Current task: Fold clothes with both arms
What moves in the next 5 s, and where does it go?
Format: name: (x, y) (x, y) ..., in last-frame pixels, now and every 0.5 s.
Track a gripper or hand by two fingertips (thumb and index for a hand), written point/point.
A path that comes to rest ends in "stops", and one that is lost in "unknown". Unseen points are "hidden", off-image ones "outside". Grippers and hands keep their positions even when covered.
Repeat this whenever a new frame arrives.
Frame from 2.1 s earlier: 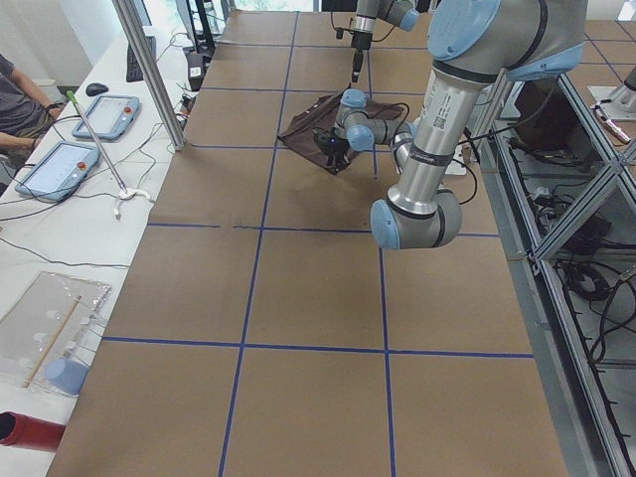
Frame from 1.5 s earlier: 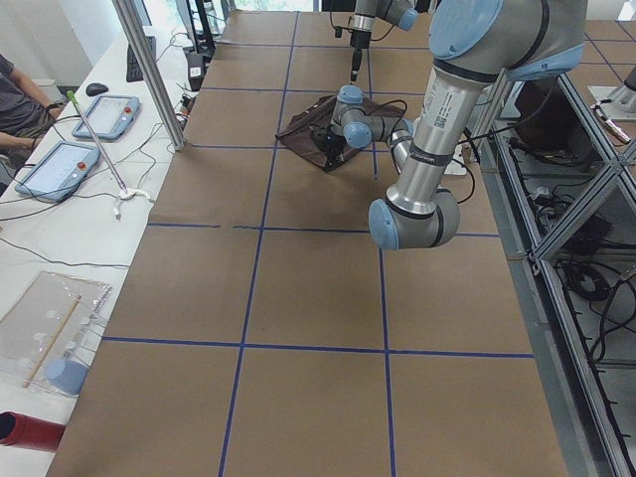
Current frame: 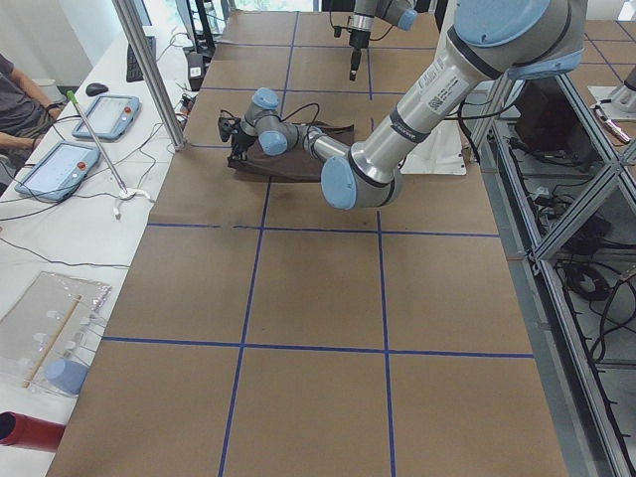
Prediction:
hand on the right: (54, 117)/(58, 119) (54, 117)/(58, 119) (54, 117)/(58, 118) (60, 108)/(65, 109) (66, 99)/(73, 99) (69, 95)/(75, 95) stops
robot's left gripper: (229, 164)/(229, 162) (231, 161)/(231, 143) (260, 160)/(259, 140) (284, 154)/(282, 133) (287, 153)/(285, 133) (289, 154)/(287, 134) (291, 155)/(288, 135) (291, 154)/(289, 134) stops
robot's right gripper: (352, 82)/(352, 79) (348, 90)/(349, 85) (341, 106)/(342, 97) (341, 124)/(342, 112) (346, 131)/(346, 117) (346, 133)/(346, 119) (346, 134)/(346, 119) (347, 132)/(346, 117) (345, 127)/(344, 112) (342, 117)/(342, 101) (321, 115)/(321, 101)

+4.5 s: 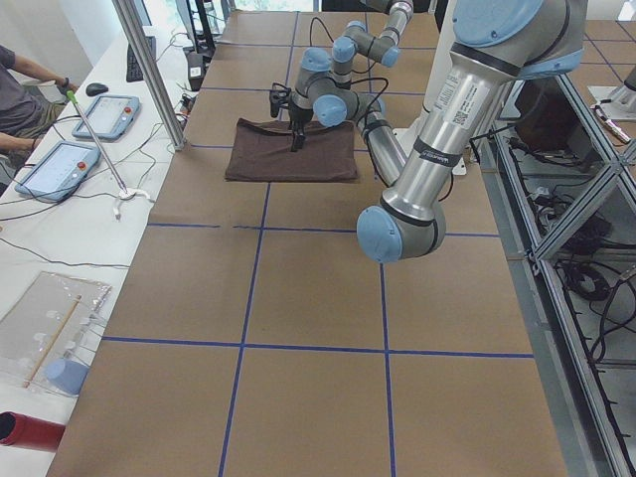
robot's left gripper: (293, 152)/(291, 131) (293, 151)/(291, 130) (293, 152)/(291, 131) (293, 152)/(291, 131) (293, 151)/(291, 131) (295, 150)/(293, 130) (301, 149)/(299, 129) (348, 157)/(338, 140) (359, 175)/(347, 159) (357, 181)/(345, 167) (356, 179)/(347, 168)
robot's right gripper: (342, 116)/(341, 101) (320, 116)/(320, 101) (307, 132)/(307, 116) (310, 136)/(310, 120) (310, 130)/(310, 113) (310, 120)/(310, 104) (299, 105)/(300, 90) (303, 95)/(303, 82) stops

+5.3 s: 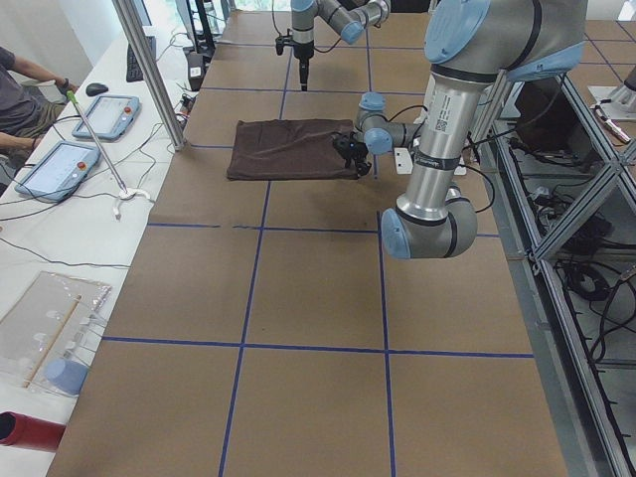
robot's left gripper: (356, 179)/(348, 168) (354, 174)/(352, 172) (352, 167)/(352, 167) (347, 163)/(347, 162) (343, 163)/(343, 162) stops
robot's right gripper: (305, 92)/(306, 80) (306, 92)/(307, 80) (308, 94)/(310, 82) (324, 111)/(332, 102) (339, 127)/(352, 119) (342, 132)/(358, 125) (341, 137)/(357, 131) (341, 138)/(357, 132) (342, 139)/(357, 133) (343, 138)/(355, 134) (347, 135)/(348, 135)

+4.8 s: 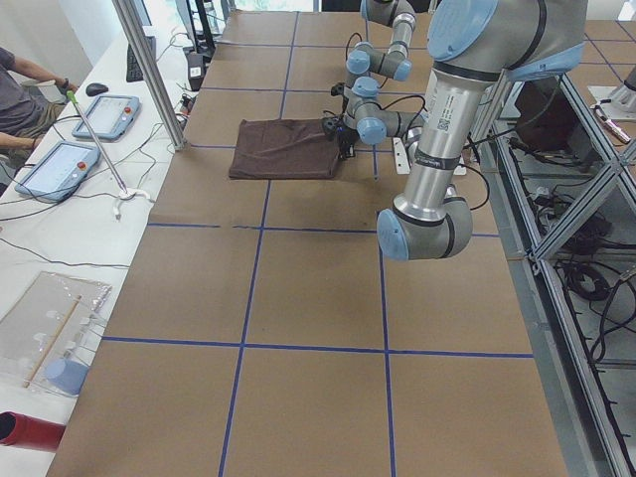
dark brown garment: (291, 149) (293, 149) (296, 148) (315, 148) (309, 148) (303, 149) (299, 149) stops
robot's left gripper: (340, 160)/(340, 160) (340, 160)/(340, 159) (348, 153)/(348, 152) (372, 149)/(372, 148) (369, 139)/(368, 138) (335, 139)/(334, 138) (313, 143)/(313, 142) (276, 149)/(276, 148) (241, 168)/(238, 149) (233, 177)/(232, 155) (232, 212)/(239, 188)
robot's right gripper: (347, 136)/(350, 135) (347, 133)/(347, 133) (351, 126)/(351, 126) (365, 121)/(366, 120) (350, 116)/(351, 116) (321, 111)/(321, 111) (306, 120)/(306, 120) (281, 122)/(285, 121) (248, 120)/(261, 114) (236, 88)/(249, 81) (256, 29)/(261, 20)

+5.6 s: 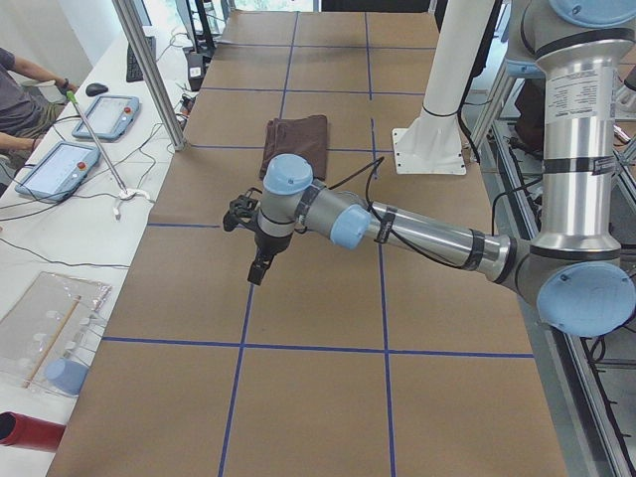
robot's left gripper: (261, 292)/(277, 264) (267, 331)/(281, 300) (271, 338)/(281, 305) (256, 337)/(268, 304) (253, 355)/(265, 319) stops
robot's right gripper: (301, 1)/outside (312, 0)/outside (317, 3)/outside (319, 4)/outside (321, 4)/outside (322, 4)/outside (319, 3)/outside stops

